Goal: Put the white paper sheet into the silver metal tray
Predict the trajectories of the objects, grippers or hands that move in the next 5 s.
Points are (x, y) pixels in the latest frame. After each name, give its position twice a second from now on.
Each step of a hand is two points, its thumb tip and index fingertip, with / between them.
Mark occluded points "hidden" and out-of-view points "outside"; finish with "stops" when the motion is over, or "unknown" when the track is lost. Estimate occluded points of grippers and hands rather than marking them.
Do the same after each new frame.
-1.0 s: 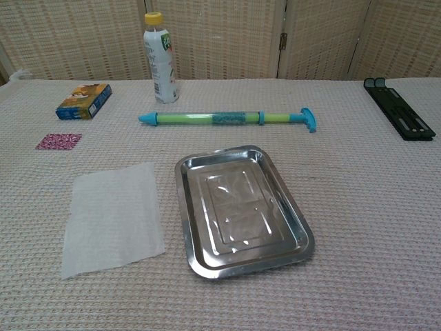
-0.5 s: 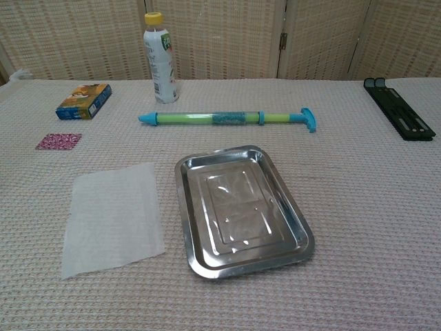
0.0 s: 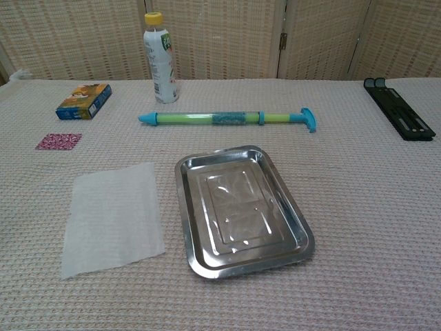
white paper sheet: (114, 218) (114, 218) (114, 218) (115, 218) (120, 216) (125, 210) (121, 198) (133, 137) (195, 177) (240, 209) (252, 202)
silver and black robot hand: outside (5, 227)/(21, 198) (30, 233)/(50, 207) (53, 233)/(71, 209) (73, 230)/(91, 210) (80, 217)/(97, 207) (71, 195)/(90, 189) (89, 133)/(105, 124) (157, 160)/(166, 161) (200, 198)/(209, 201) (208, 200)/(221, 199)

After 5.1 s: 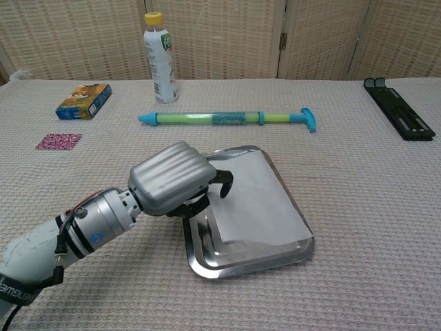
white paper sheet: (253, 199) (250, 203) (234, 209) (229, 210) (229, 210) (229, 210) (230, 211) (236, 211) (239, 209) stops
silver and black robot hand: (209, 199)/(223, 197) (205, 204)/(234, 178) (187, 201)/(220, 169) (178, 198)/(211, 163) (166, 205)/(200, 181) (149, 233)/(191, 217) (156, 243)/(197, 227) (165, 250)/(206, 236) (170, 243)/(217, 224) (128, 205)/(188, 167) (63, 165)/(127, 112)

